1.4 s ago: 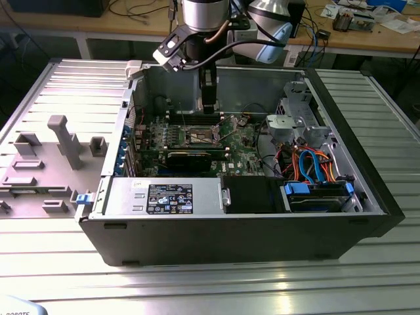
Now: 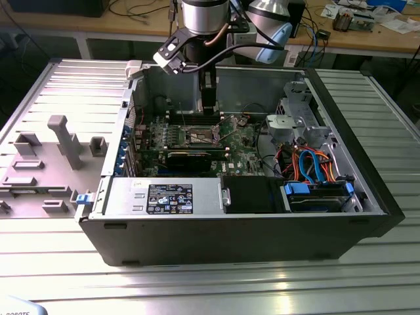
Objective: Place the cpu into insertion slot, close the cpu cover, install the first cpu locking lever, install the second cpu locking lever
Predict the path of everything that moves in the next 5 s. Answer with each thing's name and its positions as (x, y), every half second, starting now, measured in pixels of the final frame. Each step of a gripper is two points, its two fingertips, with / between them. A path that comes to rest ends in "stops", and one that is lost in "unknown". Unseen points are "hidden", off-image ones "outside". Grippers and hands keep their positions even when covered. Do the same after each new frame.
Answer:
square silver CPU: (207, 106) (207, 107) (207, 107) (207, 108) (207, 110) (207, 111) (207, 112) (207, 112) (207, 113) (206, 114) (206, 116)
gripper: (208, 114)/(207, 101) (208, 115)/(207, 102) (208, 115)/(207, 102) (208, 116)/(207, 103) (208, 118)/(207, 105) (208, 119)/(207, 106) (208, 119)/(207, 106) (208, 119)/(207, 107) (207, 120)/(207, 107) (207, 122)/(206, 109) (207, 124)/(206, 111)

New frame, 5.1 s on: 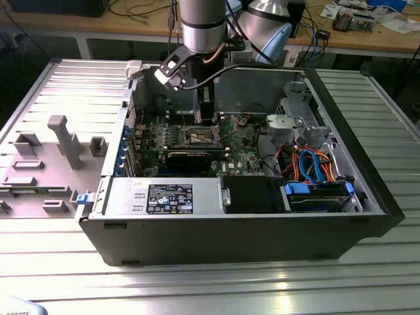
square silver CPU: (206, 117) (206, 119) (205, 120) (205, 120) (205, 121) (205, 123) (205, 125) (204, 126) stops
gripper: (207, 125)/(206, 112) (206, 127)/(205, 115) (206, 128)/(205, 115) (206, 128)/(205, 115) (206, 128)/(205, 115) (206, 131)/(205, 118) (206, 133)/(205, 120) (205, 134)/(205, 121) stops

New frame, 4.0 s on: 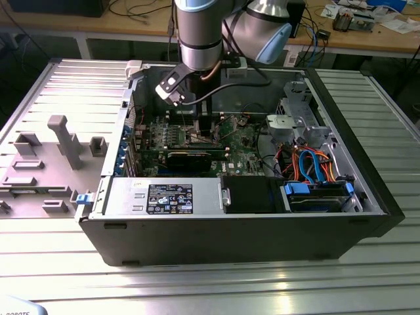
gripper: (205, 135)/(204, 122) (204, 135)/(203, 123) (204, 136)/(203, 124) (203, 138)/(202, 125) (203, 140)/(202, 127) (202, 141)/(202, 128) (202, 142)/(201, 129) (202, 142)/(201, 129) stops

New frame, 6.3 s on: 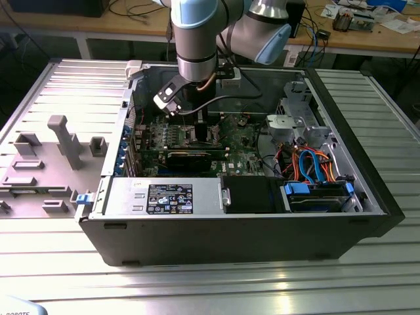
gripper: (202, 142)/(201, 127) (202, 139)/(201, 124) (201, 136)/(201, 123) (201, 133)/(200, 126) (200, 128)/(200, 128) stops

